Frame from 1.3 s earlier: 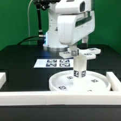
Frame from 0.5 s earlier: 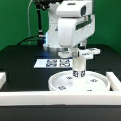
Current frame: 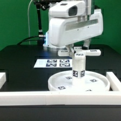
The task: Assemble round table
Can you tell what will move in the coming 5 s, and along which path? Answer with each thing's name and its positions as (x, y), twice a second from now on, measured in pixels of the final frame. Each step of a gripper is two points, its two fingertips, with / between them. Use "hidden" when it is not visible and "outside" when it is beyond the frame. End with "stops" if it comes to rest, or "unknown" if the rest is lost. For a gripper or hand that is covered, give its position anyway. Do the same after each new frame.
gripper: (74, 56)/(84, 53) (74, 56)/(87, 54) (73, 55)/(88, 55) (75, 55)/(86, 56) (78, 54)/(83, 57) (79, 54)/(82, 57) (79, 44)/(86, 47) (76, 45)/(89, 48) (73, 46)/(93, 46) (72, 47)/(92, 45) (72, 49)/(89, 45)

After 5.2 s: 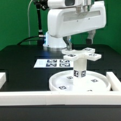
white cross-shaped table base: (81, 56) (81, 56) (81, 56) (81, 56) (81, 56) (80, 55) (77, 55) (76, 55) (76, 55) (76, 55) (79, 56)
white table leg: (80, 72) (80, 72) (80, 72) (80, 72) (80, 72) (79, 72) (76, 71) (75, 71) (75, 71) (76, 71) (78, 71)
white round tabletop: (80, 83) (80, 83) (80, 83) (80, 83) (80, 83) (79, 83) (76, 82) (75, 82) (75, 82) (76, 82) (78, 82)
gripper: (72, 49)/(87, 45) (79, 52)/(85, 47) (81, 53)/(80, 48) (83, 55)/(79, 50) (82, 58)/(78, 52) (79, 57)/(79, 53) (73, 57)/(80, 53) (69, 56)/(81, 53) (69, 55)/(83, 55) (70, 55)/(83, 56) (74, 54)/(83, 57)

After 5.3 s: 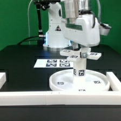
gripper: (78, 54)/(83, 57) (79, 54)/(82, 58) (79, 47)/(86, 51) (75, 48)/(91, 50) (74, 49)/(94, 49) (73, 49)/(93, 47) (74, 50)/(90, 46) (78, 51)/(84, 47) (80, 52)/(79, 47) (83, 55)/(80, 49) (82, 57)/(79, 52)

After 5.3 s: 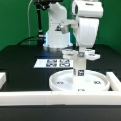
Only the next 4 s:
gripper: (81, 56)/(79, 52) (76, 56)/(81, 52) (74, 55)/(84, 52) (72, 55)/(85, 53) (72, 54)/(86, 54) (75, 54)/(85, 55) (77, 54)/(84, 56) (79, 54)/(81, 56) (81, 53)/(80, 56)

